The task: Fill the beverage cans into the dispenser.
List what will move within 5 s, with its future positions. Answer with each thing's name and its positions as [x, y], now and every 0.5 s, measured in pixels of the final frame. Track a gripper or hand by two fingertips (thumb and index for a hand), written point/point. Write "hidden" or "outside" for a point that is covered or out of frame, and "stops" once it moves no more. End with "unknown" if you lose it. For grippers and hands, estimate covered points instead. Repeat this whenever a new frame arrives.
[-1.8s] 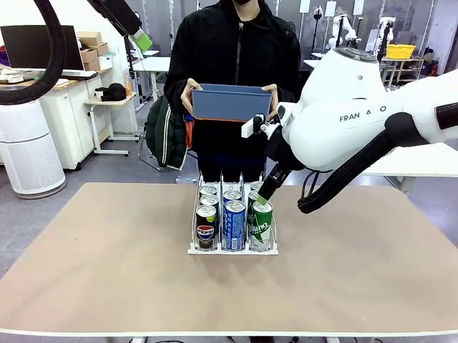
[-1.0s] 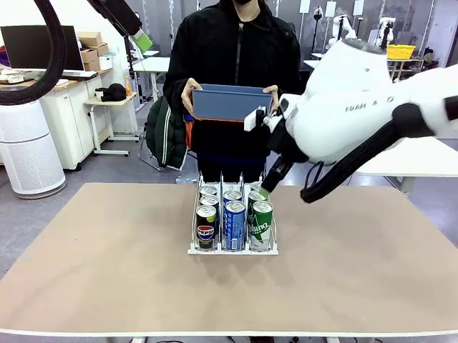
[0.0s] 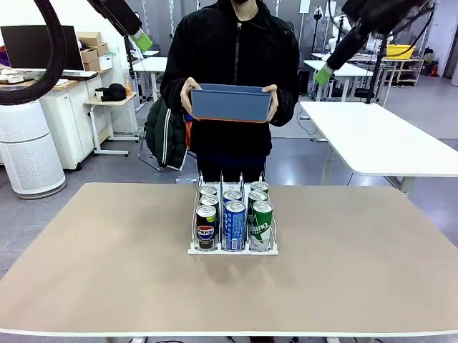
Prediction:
blue beverage can: hidden hidden hidden hidden hidden [211, 91] [204, 83] [191, 68] [178, 54] [157, 76] [152, 77]
hand on the left: [200, 89]/[191, 113] [217, 89]/[217, 102] [231, 90]/[238, 95] [231, 96]/[234, 101] [222, 89]/[222, 96] [212, 82]/[210, 91] [205, 74]/[200, 84] [200, 67]/[192, 76] [195, 59]/[183, 68] [175, 81]/[160, 92] [173, 83]/[156, 94]
robot's right gripper: [330, 69]/[318, 81] [342, 29]/[328, 37] [346, 21]/[331, 26] [347, 22]/[331, 26] [360, 19]/[348, 24] [368, 31]/[360, 37] stops

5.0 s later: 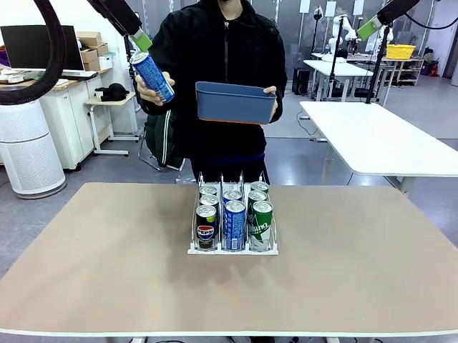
blue beverage can: [152, 77] [154, 91] [152, 95] stops
hand on the left: [173, 83]/[156, 94] [173, 98]/[155, 107] [172, 103]/[152, 113] [176, 103]/[157, 113] [176, 103]/[156, 113] [175, 103]/[156, 114] stops
hand on the right: [264, 90]/[271, 118] [269, 94]/[275, 123] [269, 94]/[276, 124] [269, 94]/[276, 124] [270, 95]/[277, 124] stops
robot's left gripper: [147, 48]/[129, 34] [147, 48]/[129, 34] [147, 48]/[129, 34] [141, 55]/[124, 43] [136, 64]/[118, 53] [141, 69]/[125, 56] [148, 72]/[135, 60] [154, 80]/[142, 69] [154, 90]/[142, 78] [156, 91]/[144, 80] [158, 91]/[147, 80]

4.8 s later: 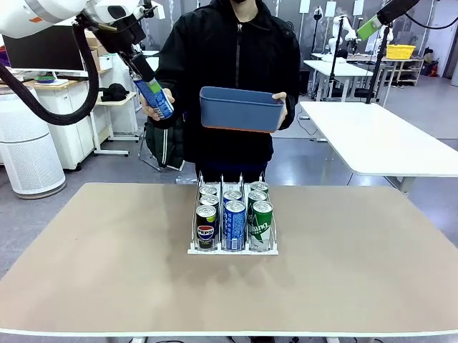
hand on the left: [173, 100]/[154, 112] [173, 100]/[154, 112] [174, 101]/[154, 112] [174, 101]/[155, 112] [174, 100]/[155, 112] [175, 99]/[156, 111] [177, 95]/[149, 108] [181, 87]/[136, 102] [179, 86]/[134, 102] [194, 87]/[184, 121] [199, 91]/[203, 119]
robot's left gripper: [158, 91]/[146, 80] [158, 91]/[147, 80] [158, 94]/[150, 86] stops

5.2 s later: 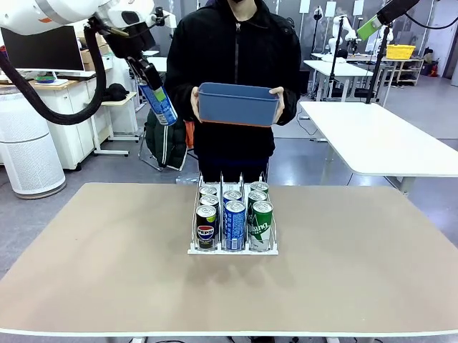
blue beverage can: [158, 101] [177, 131] [183, 141] [188, 149] [190, 154] [221, 166] [230, 187] [238, 212] [239, 217] [240, 223] [233, 222]
robot's left gripper: [162, 100]/[155, 92] [181, 128]/[173, 118] [191, 143]/[181, 133] [195, 148]/[185, 138] [196, 152]/[186, 142] [230, 165]/[214, 155] [242, 185]/[227, 172] [247, 214]/[235, 199] [251, 224]/[236, 211] [251, 225]/[236, 212] [241, 222]/[228, 207]

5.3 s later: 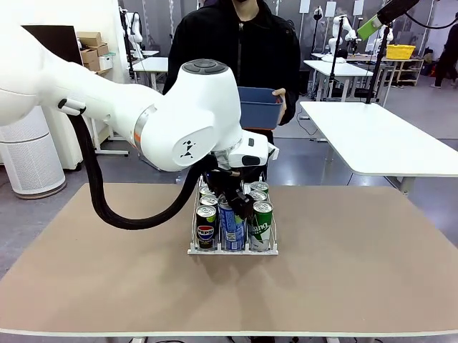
robot's left gripper: [240, 221]/[226, 207] [241, 220]/[228, 207] [236, 218]/[224, 204] [245, 215]/[232, 202] [244, 221]/[232, 209] [242, 227]/[231, 216] [243, 228]/[224, 211] [246, 211]/[223, 194] [248, 207]/[224, 190] [247, 209]/[224, 192] [253, 202]/[231, 184]

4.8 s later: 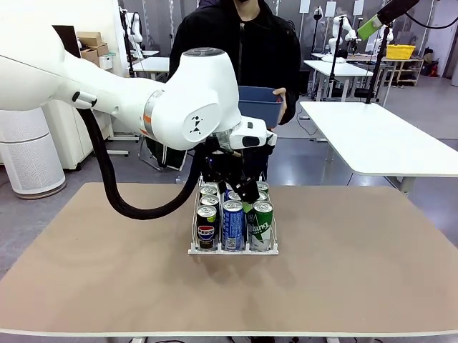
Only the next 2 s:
robot's left gripper: [248, 209]/[226, 191] [228, 177]/[210, 160] [162, 126]/[154, 110] [140, 62]/[134, 49] [138, 31]/[131, 18]

